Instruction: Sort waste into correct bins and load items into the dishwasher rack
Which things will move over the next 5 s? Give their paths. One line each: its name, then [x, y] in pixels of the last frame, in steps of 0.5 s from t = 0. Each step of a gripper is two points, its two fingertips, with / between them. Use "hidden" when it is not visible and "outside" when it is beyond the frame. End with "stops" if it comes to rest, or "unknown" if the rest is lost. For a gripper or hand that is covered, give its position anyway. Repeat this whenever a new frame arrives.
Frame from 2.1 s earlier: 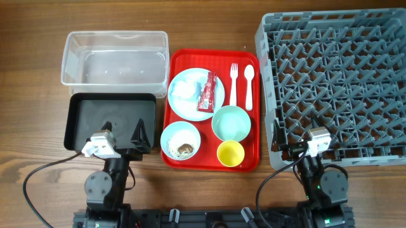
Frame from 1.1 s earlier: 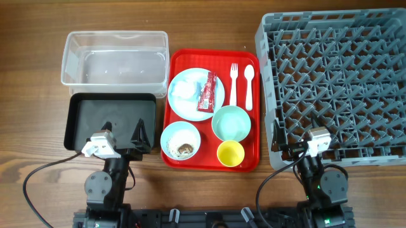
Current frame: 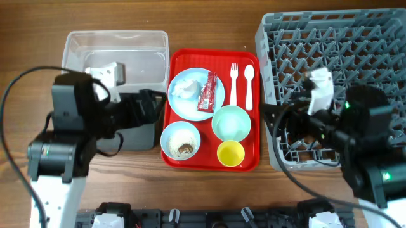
yellow cup: [230, 153] [230, 153] [226, 131] [214, 95] [212, 93] [226, 93] [272, 109] [299, 124] [295, 129] stops
light blue bowl: [180, 141] [180, 141] [180, 141] [180, 141] [180, 141] [180, 141] [180, 141] [180, 141] [180, 141] [178, 136] [175, 131]
white rice: [181, 143] [181, 143] hidden [181, 143] [181, 143] [181, 143] [181, 143] [181, 143] [181, 143] [179, 139] [177, 134]
robot's left gripper: [136, 102]/[165, 97] [200, 140]/[221, 147] [214, 155]/[214, 155] [208, 94]/[208, 94] [208, 97]/[208, 97] [208, 97]/[208, 93] [202, 94]/[212, 89] [201, 97]/[211, 91] [183, 135]/[206, 136] [190, 136]/[201, 138] [194, 141]/[194, 141]
robot's right gripper: [260, 106]/[291, 95] [256, 101]/[285, 97] [258, 101]/[284, 98] [240, 104]/[253, 88] [218, 108]/[223, 87] [211, 112]/[217, 96] [301, 110]/[323, 116] [286, 119]/[314, 126] [295, 88]/[326, 96] [290, 89]/[318, 97] [290, 90]/[318, 97]

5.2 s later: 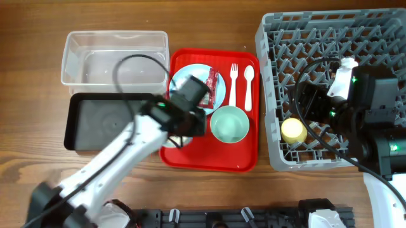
light blue bowl: [174, 129] [139, 115] [135, 110] [136, 114] [150, 122] [164, 129] [178, 137] stops
crumpled white napkin: [187, 85] [187, 85] [187, 85] [187, 85] hidden hidden hidden hidden hidden [133, 68] hidden
brown food scrap: hidden [129, 123] [119, 126] [115, 128] [115, 128] [115, 128] [115, 128] hidden [115, 128] hidden hidden
white rice: [176, 132] [125, 128] [126, 127] [125, 125] stops
robot's left gripper: [195, 129]/[195, 129] [142, 102]/[142, 102] [128, 93]/[127, 93] [132, 100]/[132, 100] [174, 125]/[174, 125] [184, 137]/[199, 137] [183, 79]/[206, 78] [183, 77]/[185, 77] [149, 60]/[175, 56] [198, 95]/[215, 98] [171, 59]/[171, 59]

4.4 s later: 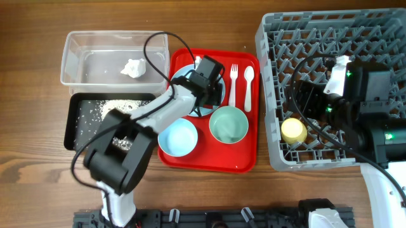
red wrapper: hidden hidden [141, 69] [148, 69] [154, 68] stops
robot's left gripper: [196, 92]/[216, 96] [189, 67]/[189, 67] [116, 75]/[148, 66] [127, 77]/[165, 73] [88, 100]/[125, 92] [92, 121]/[123, 115] [103, 124]/[132, 118] stops
robot's right gripper: [287, 90]/[316, 98] [287, 91]/[316, 98] [285, 92]/[317, 101] [285, 92]/[317, 101] [285, 92]/[317, 101] [285, 92]/[317, 101] [285, 92]/[317, 101] [286, 77]/[318, 88] [231, 119]/[259, 114] [231, 120]/[253, 118] [244, 125]/[246, 125]

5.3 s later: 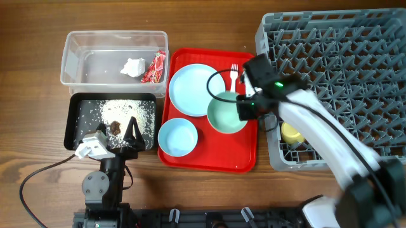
green bowl: [228, 113] [326, 68] [367, 65] [354, 70] [345, 69] [347, 65] [348, 65] [348, 65] [342, 71] [334, 77] [322, 82]
robot's right gripper: [245, 112]/[246, 112] [355, 80]/[356, 80] [379, 79]/[379, 79] [362, 78]/[362, 78] [355, 75]/[355, 75] [358, 65]/[358, 65] [362, 66]/[362, 66] [364, 64]/[364, 64] [351, 70]/[351, 70] [317, 82]/[330, 76] [201, 115]/[217, 104]

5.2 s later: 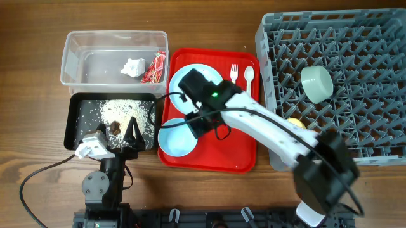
light blue bowl: [178, 137] [255, 107] [333, 77] hidden hidden [387, 69] [388, 72] [386, 72] [385, 72] [384, 70] [381, 66]
robot's right gripper: [193, 131]/[208, 122] [201, 134]/[202, 134] [285, 72]/[286, 72] outside outside [399, 68]/[399, 68] [400, 69]/[400, 69] [388, 70]/[388, 70] [403, 65]/[403, 65] [379, 66]/[384, 63] [341, 27]/[351, 24]

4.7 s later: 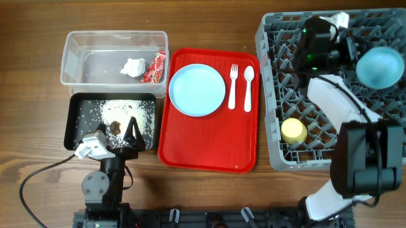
robot's right gripper: [365, 44]/[372, 42] [342, 21]/[357, 18] [266, 48]/[297, 36] [341, 65]/[369, 77] [384, 68]/[392, 89] [383, 85]/[388, 99] [395, 87]/[396, 90] [402, 65]/outside [388, 74]/[394, 88] [397, 90]/[397, 90] [396, 72]/[404, 90]

